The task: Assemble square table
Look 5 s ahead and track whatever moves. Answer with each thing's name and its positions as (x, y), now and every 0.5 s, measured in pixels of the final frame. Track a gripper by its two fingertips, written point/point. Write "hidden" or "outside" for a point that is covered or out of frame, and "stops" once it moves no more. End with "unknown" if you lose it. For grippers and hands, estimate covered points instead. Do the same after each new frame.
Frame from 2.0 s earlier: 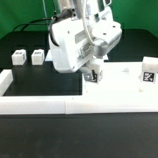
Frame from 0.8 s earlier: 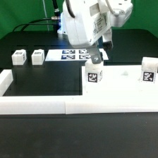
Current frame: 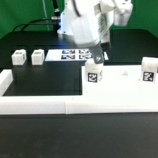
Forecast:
white square tabletop: (119, 84) (119, 84) (119, 84) (119, 84) (119, 84) (119, 84) (118, 84) (118, 84) (110, 80) (100, 76) (94, 74)
white tagged table leg: (94, 75) (94, 75) (94, 75) (94, 75) (94, 75) (94, 75) (93, 75) (93, 75) (88, 72) (88, 68) (96, 66)
white tagged table leg: (149, 74) (149, 74) (149, 74) (149, 74) (149, 74) (149, 74) (148, 74) (147, 74) (139, 69) (130, 61) (125, 57)
gripper: (104, 52)/(101, 60) (96, 51)/(112, 54) (89, 59)/(117, 57) (82, 64)/(111, 59) (71, 81)/(99, 79) (69, 86)/(96, 85) (81, 86)/(84, 86) (81, 86)/(83, 86) (75, 82)/(77, 82) (70, 82)/(72, 81) (64, 83)/(66, 82)

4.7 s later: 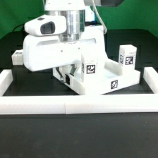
white square tabletop: (96, 75) (93, 73) (100, 75) (111, 78) (104, 79) (98, 80) (92, 81) (86, 82) (90, 83) (98, 83) (105, 83)
white tagged table leg: (89, 67) (101, 65) (118, 66) (136, 67) (134, 66) (133, 65) (125, 63) (114, 60) (111, 58) (115, 58) (120, 57)
white tagged table leg: (127, 59) (123, 55) (124, 53) (128, 52) (115, 52) (102, 52) (90, 53) (74, 56) (67, 58) (71, 58) (77, 57)
gripper: (66, 82)/(68, 82) (64, 83)/(66, 82) (85, 88)/(86, 87) (104, 91)/(104, 90) (113, 95)/(112, 94) (119, 93)/(117, 92) (116, 93)/(113, 92) (122, 89)/(119, 89) (119, 89)/(117, 89) (130, 89)/(127, 89) (134, 89)/(131, 89)

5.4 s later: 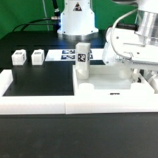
white square tabletop: (112, 82) (110, 83) (109, 84) stops
gripper: (142, 87)/(139, 87) (140, 88)/(132, 87) (140, 89)/(115, 85) (141, 89)/(114, 85) (123, 43)/(93, 32) (59, 42)/(33, 31) (55, 47)/(33, 36) (48, 54)/(41, 44) (39, 52)/(46, 41) (37, 51)/(51, 43) (25, 53)/(46, 50)

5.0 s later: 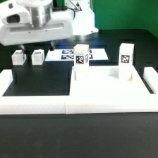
white tagged table leg: (38, 57) (38, 57) (38, 57) (38, 57) (38, 57) (39, 57) (42, 57) (43, 52) (37, 29) (42, 16) (49, 11)
gripper: (25, 53)/(46, 50) (31, 53)/(53, 52) (29, 48)/(50, 48) (30, 51)/(51, 49) (29, 54)/(49, 50) (32, 58)/(51, 54) (36, 59)/(48, 56) (39, 58)/(47, 56) (30, 31)/(39, 28) (31, 28)/(40, 24) (48, 12)/(60, 9)

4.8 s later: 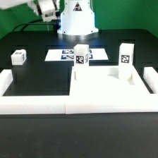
white square tabletop: (108, 84) (108, 84) (108, 84) (108, 84) (108, 84) (108, 84) (108, 84) (110, 83) (111, 83) stops
white tagged table leg: (47, 10) (50, 13) (83, 17) (109, 21) (120, 35) (136, 60) (137, 64) (138, 66) (139, 69) (140, 71) (140, 71)
gripper: (41, 15)/(52, 11) (44, 13)/(56, 11) (87, 19)/(101, 17) (97, 17)/(112, 16) (125, 39)/(139, 37) (130, 58)/(144, 57) (130, 65)/(144, 63) (129, 70)/(143, 69) (133, 72)/(147, 71) (124, 73)/(155, 71) (122, 70)/(154, 67)

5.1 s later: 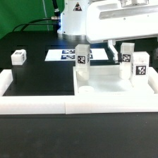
white square tabletop: (112, 83) (112, 83) (112, 83) (112, 83) (112, 83) (120, 84) stops
white tagged table leg: (127, 57) (127, 57) (127, 57) (127, 57) (127, 57) (137, 57) stops
white tagged table leg: (83, 58) (83, 58) (83, 58) (83, 58) (83, 58) (92, 58) stops
white tagged table leg: (140, 71) (140, 71) (140, 71) (138, 70) (138, 71) (148, 71) (150, 72) (151, 72) (151, 72) (151, 72) (152, 72)
gripper: (121, 65)/(154, 62) (128, 67)/outside (121, 68)/(153, 64) (128, 67)/(148, 65) (132, 66)/(146, 67) (144, 67)/(151, 70) (149, 66)/(156, 72) (139, 65)/outside (135, 68)/outside (144, 68)/outside (148, 67)/(156, 71)

